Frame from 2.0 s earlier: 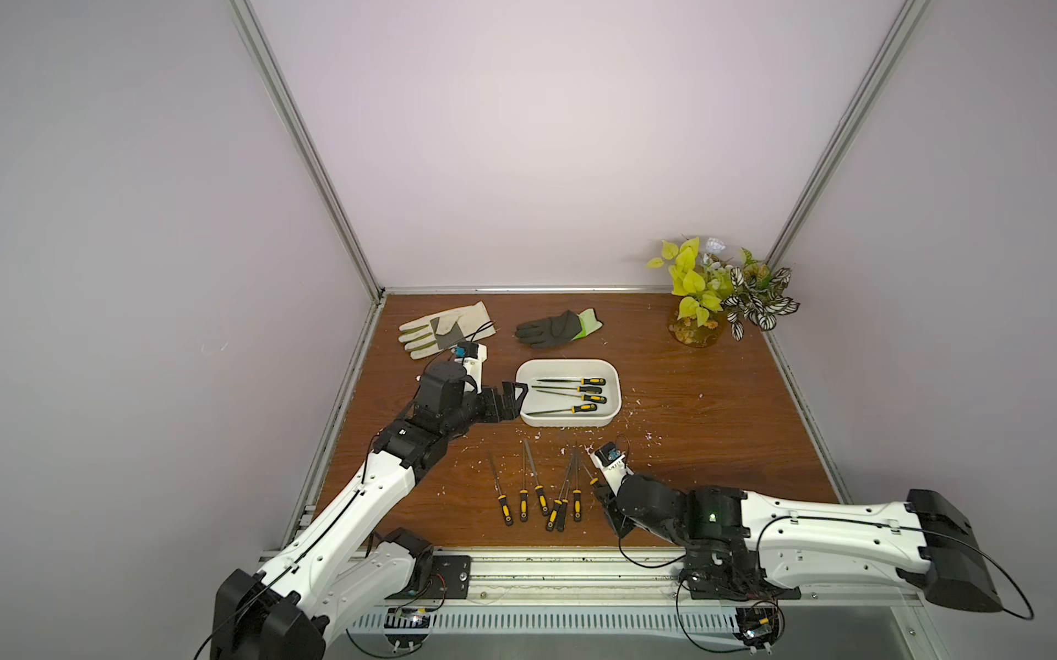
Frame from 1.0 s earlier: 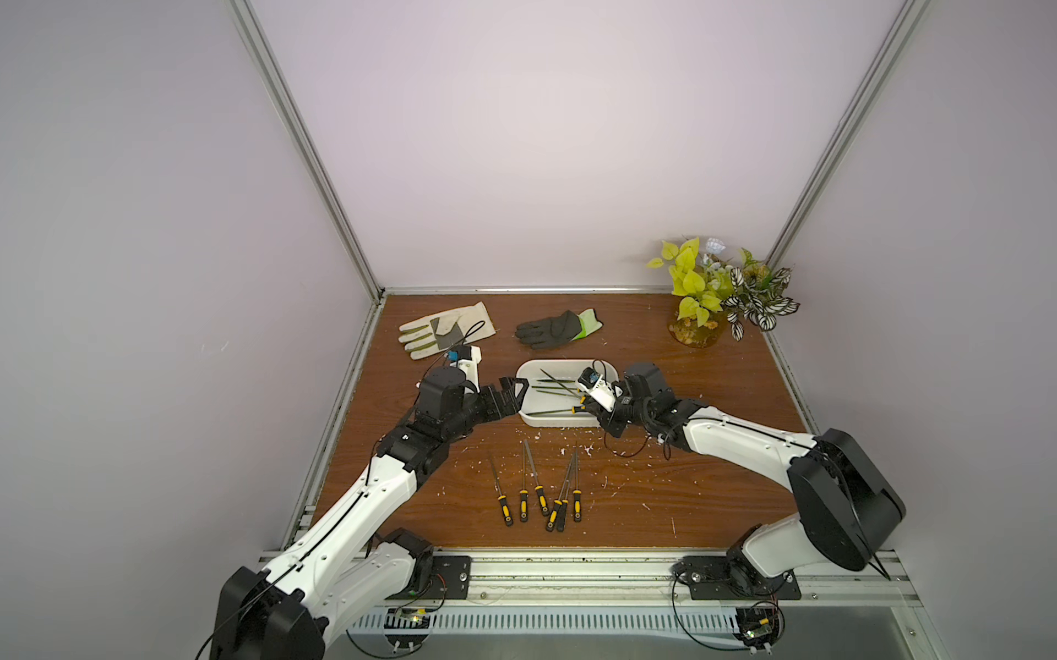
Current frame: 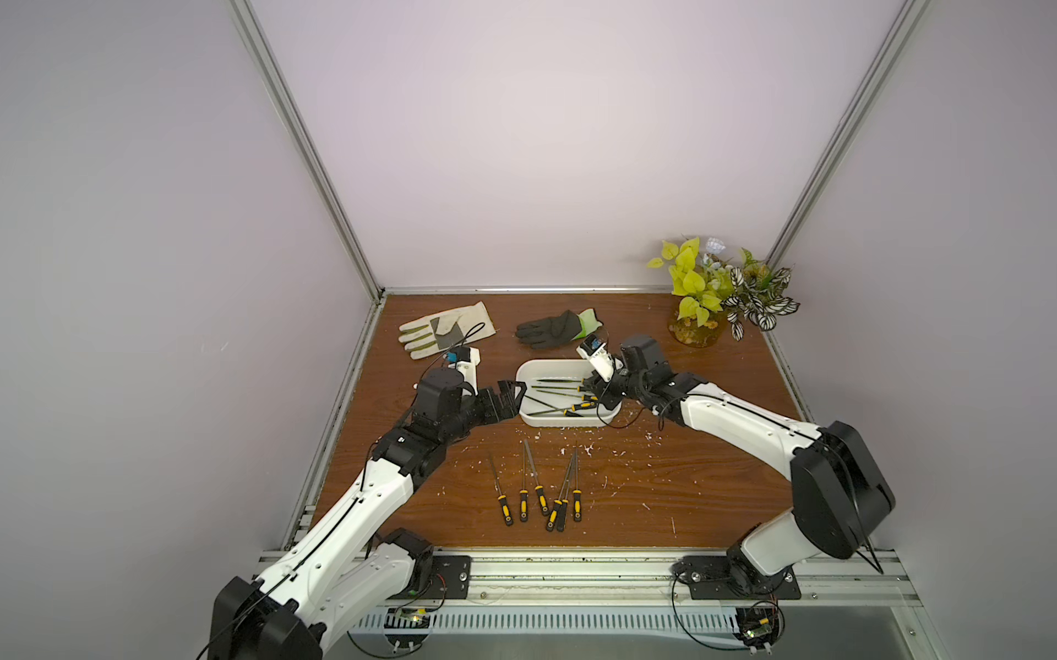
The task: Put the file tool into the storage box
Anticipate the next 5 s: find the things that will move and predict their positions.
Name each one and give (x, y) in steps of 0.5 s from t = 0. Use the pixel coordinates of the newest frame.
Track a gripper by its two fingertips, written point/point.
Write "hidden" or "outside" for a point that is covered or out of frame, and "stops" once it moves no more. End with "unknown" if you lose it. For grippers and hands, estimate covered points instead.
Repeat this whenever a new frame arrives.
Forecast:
file with yellow-black handle: (576, 490) (576, 490) (580, 489) (587, 486) (593, 487) (593, 487) (593, 483) (581, 442) (580, 373) (574, 382) (570, 390)
left gripper: (525, 383)/(517, 414) (524, 397)/(518, 425) (524, 405)/(519, 431) (525, 405)/(519, 432) (525, 406)/(519, 432) (525, 406)/(519, 432) (527, 403)/(520, 431) (533, 366)/(528, 396) (537, 361)/(530, 391) (526, 380)/(520, 409) (520, 388)/(515, 417)
right gripper: (580, 391)/(591, 380) (584, 448)/(596, 439) (589, 484)/(600, 476) (594, 495)/(605, 490) (603, 502)/(614, 495) (590, 503)/(603, 498) (593, 500)/(603, 495) (590, 462)/(600, 455) (591, 394)/(601, 388) (585, 399)/(594, 391) (582, 403)/(589, 395)

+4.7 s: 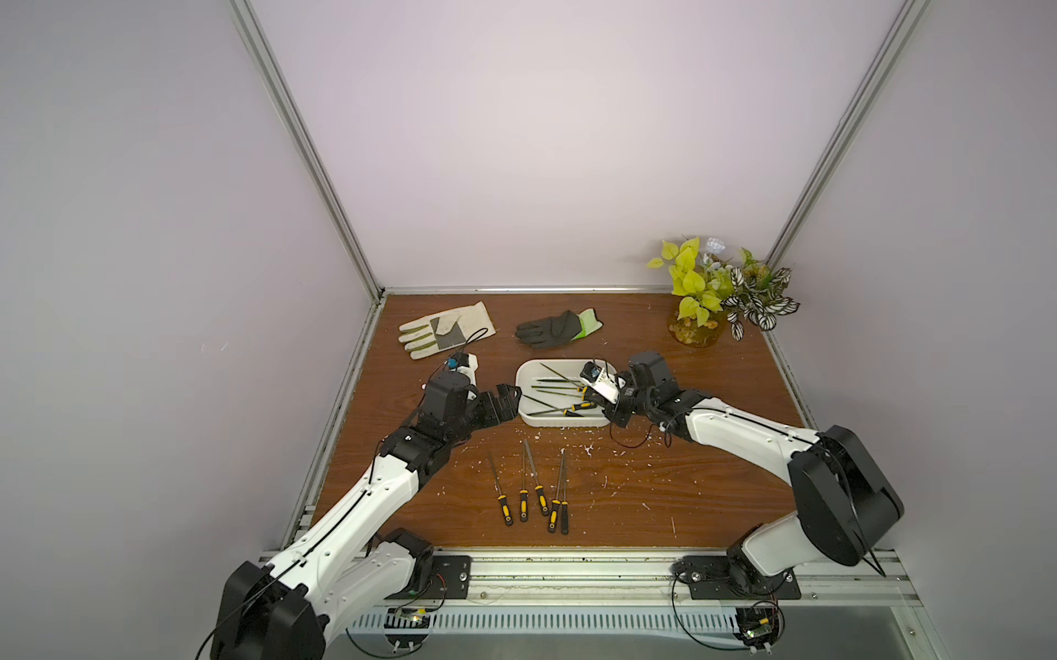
left gripper: (522, 388)/(515, 416) (520, 389)/(514, 418) (521, 394)/(515, 422) (522, 403)/(517, 429) (522, 418)/(518, 443) (525, 419)/(520, 445) (528, 420)/(523, 447) (534, 421)/(529, 446) stops
right gripper: (583, 401)/(591, 393) (581, 404)/(588, 396) (579, 402)/(588, 392) (580, 389)/(591, 380) (577, 460)/(587, 453) (565, 497)/(577, 492) (558, 509)/(571, 505) (578, 510)/(590, 505) stops

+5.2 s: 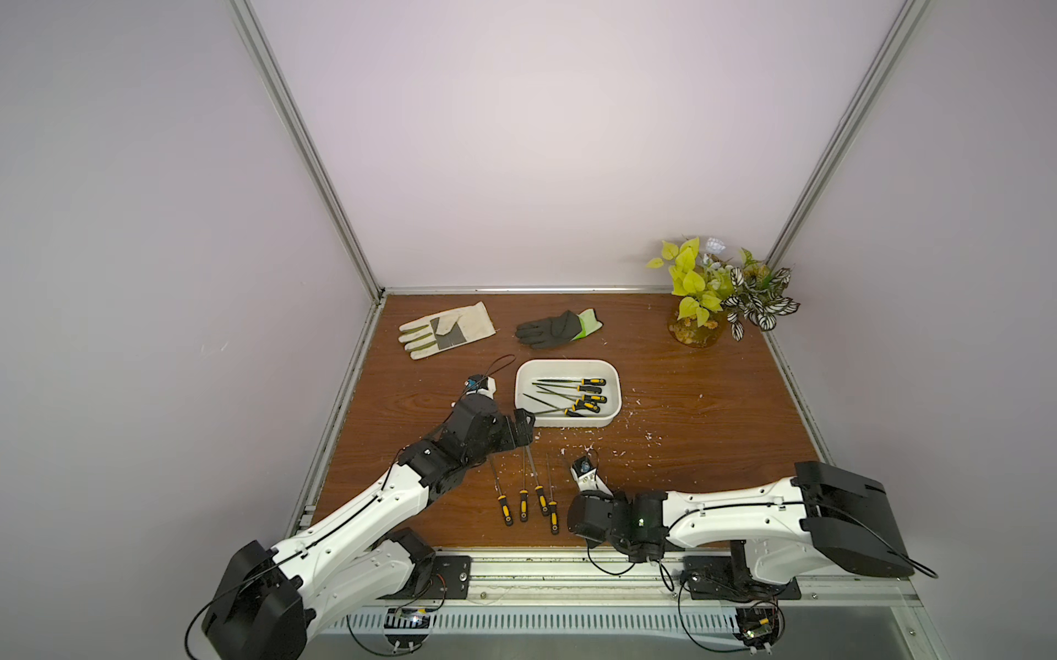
file with mostly black handle: (583, 490) (598, 455) (591, 412) (581, 393) stops
left gripper: (535, 414)/(532, 442) (537, 393)/(532, 422) (540, 388)/(532, 417) (539, 392)/(531, 420) (535, 394)/(528, 424) (535, 394)/(527, 424) (533, 403)/(526, 431) (528, 417)/(524, 444) (525, 424)/(520, 449) stops
right gripper: (580, 512)/(590, 508) (599, 485)/(609, 479) (599, 443)/(608, 436) (591, 416)/(600, 408) (586, 404)/(595, 396) (585, 404)/(595, 394) (582, 414)/(592, 403) (576, 429)/(588, 421) (563, 493)/(575, 487) (548, 510)/(560, 505) (544, 511)/(556, 506)

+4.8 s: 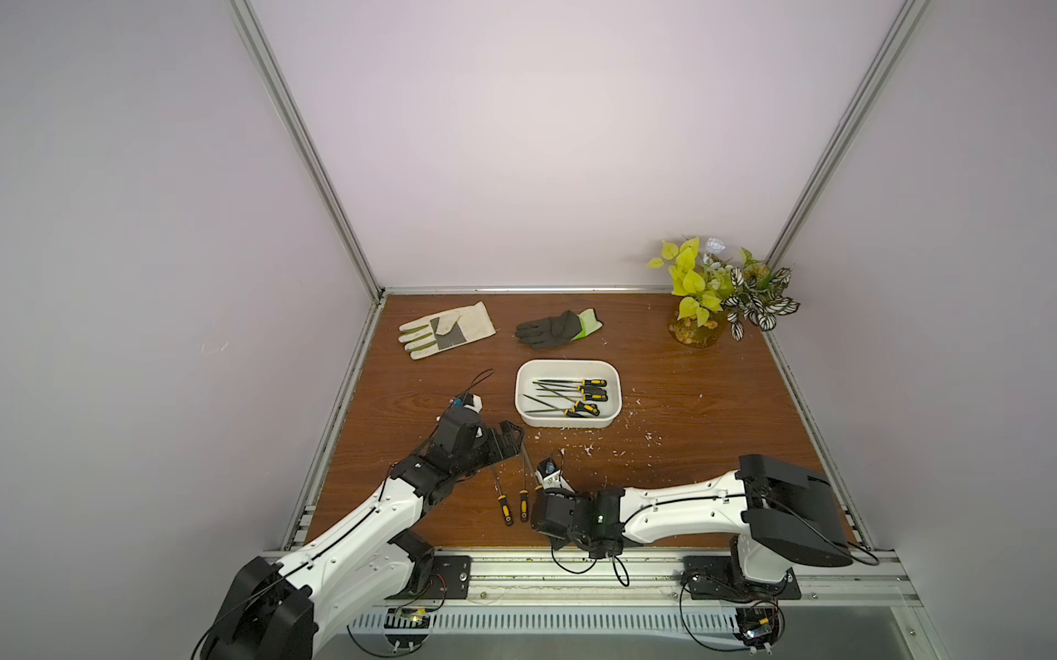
file with yellow-black handle: hidden hidden hidden (565, 490) (573, 437) (568, 395) stops
left gripper: (522, 427)/(519, 452) (524, 424)/(520, 449) (525, 421)/(522, 446) (527, 414)/(522, 439) (529, 393)/(523, 422) (532, 385)/(525, 414) (535, 388)/(528, 416) (534, 390)/(526, 420) (531, 403)/(524, 430) (526, 408)/(522, 435) (520, 409)/(519, 436)
right gripper: (542, 512)/(555, 507) (548, 510)/(558, 505) (561, 510)/(571, 505) (566, 508)/(576, 503) (581, 454)/(589, 448) (578, 408)/(586, 400) (580, 409)/(587, 400) (578, 412)/(586, 401) (569, 425)/(578, 415) (556, 454)/(565, 444) (540, 492)/(550, 483)

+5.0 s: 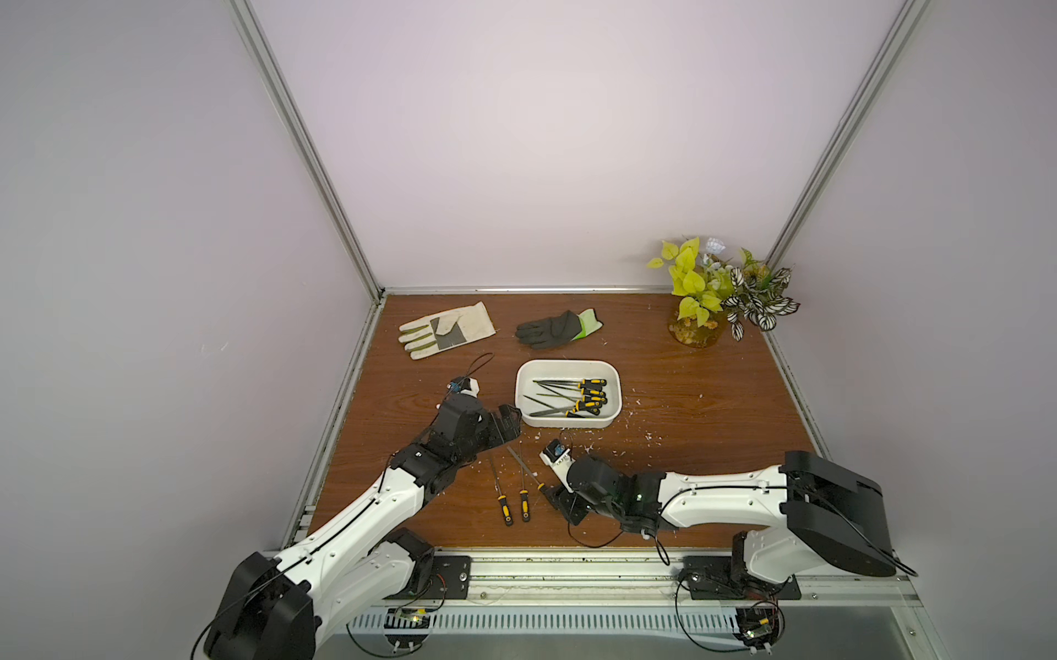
flat file with yellow-black handle: (537, 480) (535, 477) (535, 473) (542, 460) (562, 423) (566, 394) stops
right gripper: (540, 492)/(550, 483) (540, 493)/(549, 485) (542, 491)/(551, 484) (554, 478)/(563, 471) (578, 444)/(586, 436) (580, 411)/(589, 402) (580, 403)/(587, 395) (580, 402)/(587, 392) (580, 397)/(588, 387) (579, 398)/(588, 388) (574, 391)/(584, 382)

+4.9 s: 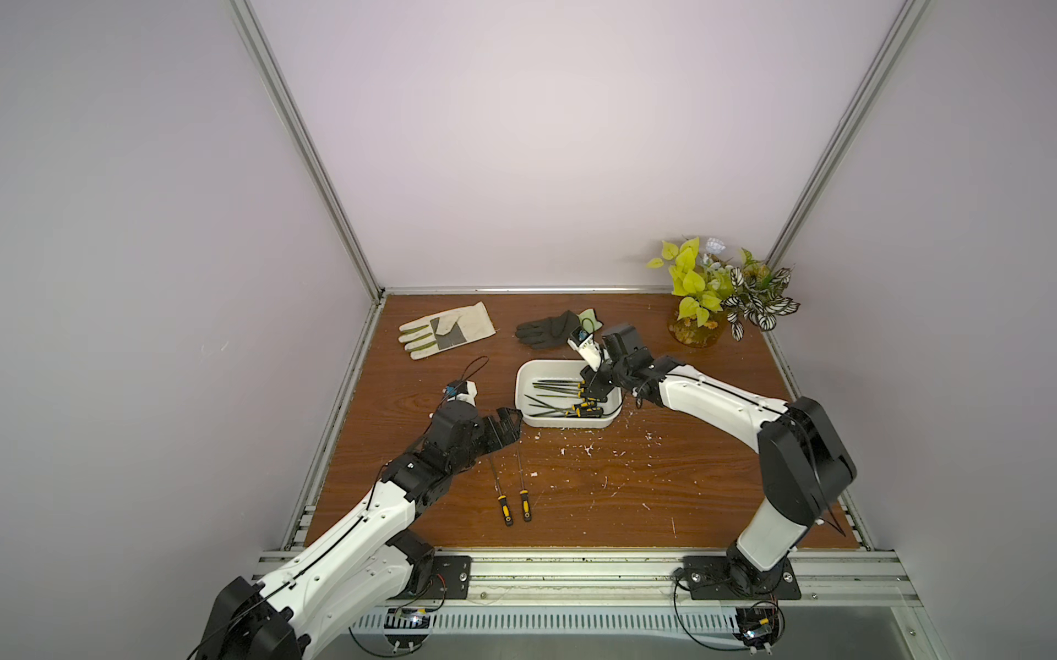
thin file with yellow-black handle: (525, 495) (525, 495) (525, 495) hidden (528, 487) (537, 462) (547, 420) (553, 392) (563, 398) stops
left gripper: (522, 413)/(519, 439) (508, 421)/(510, 445) (500, 427)/(503, 450) (497, 427)/(500, 450) (496, 424)/(499, 448) (496, 417)/(499, 443) (496, 414)/(498, 441) (498, 416)/(499, 443) (503, 418)/(503, 444) (508, 421)/(506, 447) (512, 431)/(509, 456)
right gripper: (578, 378)/(588, 368) (555, 445)/(566, 437) (532, 492)/(544, 486) (523, 500)/(535, 496) (525, 503)/(536, 499) (541, 481)/(551, 476) (557, 439)/(566, 432) (565, 406)/(573, 398) (575, 408)/(581, 400) stops

